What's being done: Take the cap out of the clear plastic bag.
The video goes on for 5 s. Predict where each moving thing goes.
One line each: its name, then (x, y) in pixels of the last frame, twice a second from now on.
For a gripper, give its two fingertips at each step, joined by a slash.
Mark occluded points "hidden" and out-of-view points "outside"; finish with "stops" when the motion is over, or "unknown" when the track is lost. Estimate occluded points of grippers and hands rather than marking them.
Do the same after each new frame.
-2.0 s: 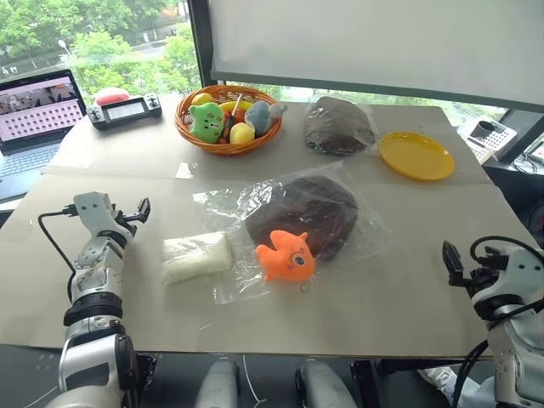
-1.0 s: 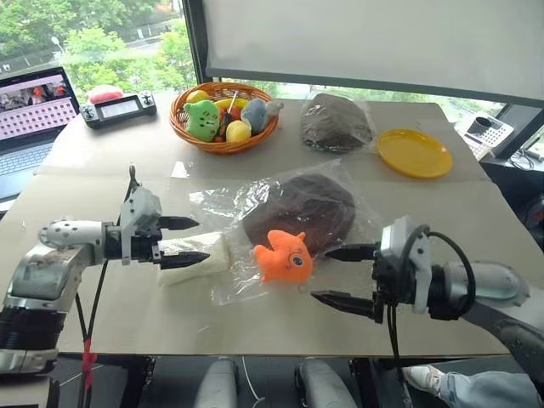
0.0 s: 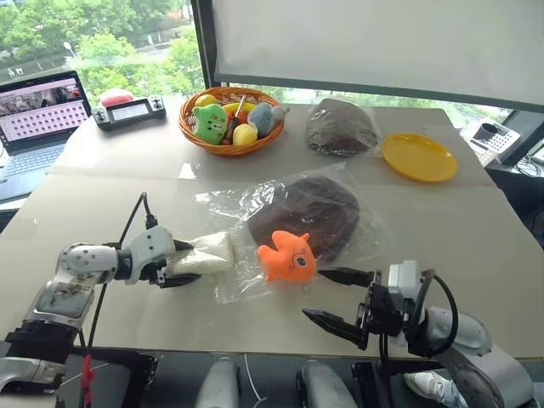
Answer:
small white packet: (198, 257) (171, 233) (137, 204) (109, 184) (92, 192) (107, 187) (107, 187) (107, 187) (112, 184) (112, 184) (106, 187)
orange plush toy: (287, 257) (288, 257) (289, 257) (290, 257) (278, 258) (287, 257) (287, 259) (271, 212) (105, 161) (83, 179) (77, 183)
left gripper: (195, 247)/(201, 275) (165, 224)/(175, 240) (128, 193)/(147, 200) (87, 161)/(134, 165) (237, 178)/(246, 206) (266, 241)/(263, 280) (277, 249)/(275, 277) (258, 217)/(259, 229) (92, 157)/(112, 159) (78, 164)/(131, 168) (139, 211)/(168, 234)
right gripper: (302, 309)/(317, 271) (303, 307)/(320, 270) (304, 301)/(324, 268) (304, 295)/(326, 263) (303, 292)/(325, 262) (304, 292)/(326, 264) (306, 294)/(330, 269) (306, 294)/(330, 269) (305, 293)/(329, 266) (306, 294)/(330, 268) (288, 273)/(310, 240)

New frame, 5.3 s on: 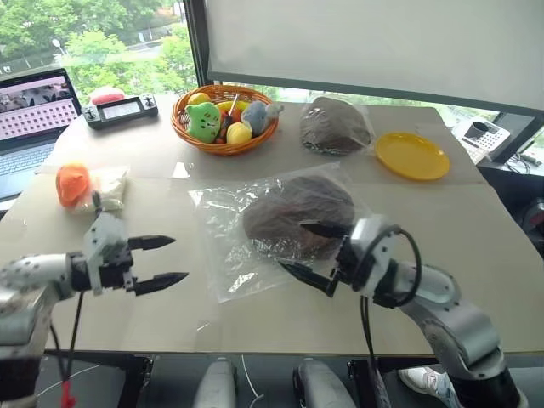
clear plastic bag: (286, 228) (287, 227) (286, 225) (285, 222) (295, 223) (325, 230) (329, 233) (329, 235) (331, 234) (336, 232) (351, 225)
brown cap: (299, 218) (301, 217) (299, 217) (298, 215) (309, 212) (331, 220) (336, 218) (335, 218) (336, 217) (337, 217) (347, 215)
left gripper: (176, 240)/(190, 274) (179, 256)/(192, 295) (181, 263)/(195, 304) (184, 264)/(198, 305) (191, 263)/(204, 303) (214, 258)/(223, 298) (224, 254)/(232, 293) (224, 244)/(229, 286) (247, 231)/(247, 264) (267, 227)/(265, 245) (289, 227)/(288, 232)
right gripper: (278, 261)/(298, 224) (256, 276)/(269, 242) (237, 286)/(245, 260) (233, 286)/(235, 281) (253, 286)/(255, 283) (345, 284)/(347, 281) (360, 302)/(362, 281) (360, 310)/(373, 273) (328, 303)/(346, 266) (303, 302)/(321, 265) (294, 303)/(309, 263)

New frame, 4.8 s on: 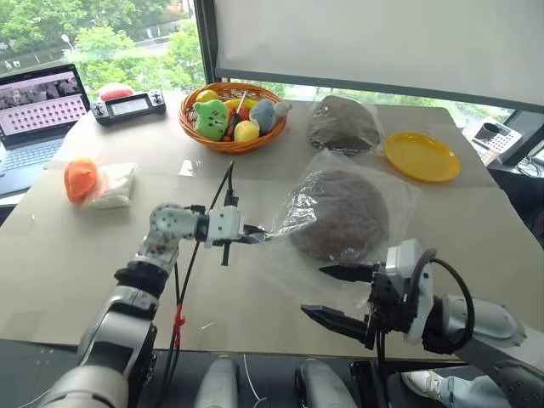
clear plastic bag: (340, 229) (364, 221) (376, 218) (375, 212) (377, 212) (374, 213) (363, 218) (356, 223) (362, 223) (370, 220) (372, 220)
brown cap: (338, 217) (359, 214) (369, 212) (371, 211) (373, 211) (368, 215) (355, 225) (346, 232) (350, 232) (363, 230) (366, 226)
left gripper: (271, 235)/(271, 238) (312, 218)/(310, 224) (332, 212)/(330, 218) (336, 211)/(334, 217) (338, 212)/(336, 218) (335, 220)/(333, 225) (336, 230)/(334, 235) (340, 227)/(338, 232) stops
right gripper: (300, 307)/(318, 269) (290, 291)/(305, 252) (306, 251)/(335, 229) (330, 237)/(360, 221) (338, 227)/(365, 216) (344, 230)/(357, 224) (340, 246)/(348, 242) (339, 259)/(347, 253) (349, 252)/(358, 245) (358, 249)/(366, 242) (355, 244)/(361, 240)

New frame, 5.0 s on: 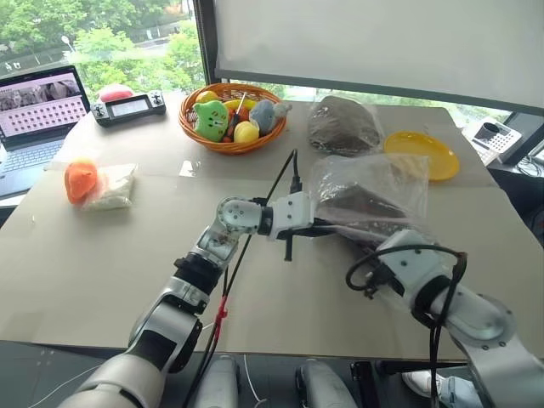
clear plastic bag: (372, 220) (380, 224) (387, 228) (381, 231) (373, 233) (367, 242) (359, 245) (362, 223) (350, 213) (330, 218) (327, 217)
brown cap: (366, 226) (370, 241) (372, 256) (361, 261) (352, 263) (347, 278) (359, 250) (438, 148) (422, 176) (421, 237) (417, 240)
left gripper: (338, 225)/(337, 230) (336, 230)/(334, 235) (333, 234)/(331, 240) (331, 229)/(329, 235) (331, 230)/(330, 236) (332, 231)/(331, 236) (338, 224)/(338, 229) (334, 220)/(335, 225) (319, 212)/(320, 215) (286, 229)/(286, 235) (286, 216)/(290, 252)
right gripper: (355, 244)/(361, 240) (357, 272)/(363, 267) (354, 297)/(359, 292) (343, 300)/(348, 295) (334, 304)/(338, 299) (339, 311)/(344, 305) (360, 240)/(369, 228) (401, 135)/(419, 117) (406, 183)/(416, 177) (392, 265)/(399, 260) (372, 269)/(403, 241)

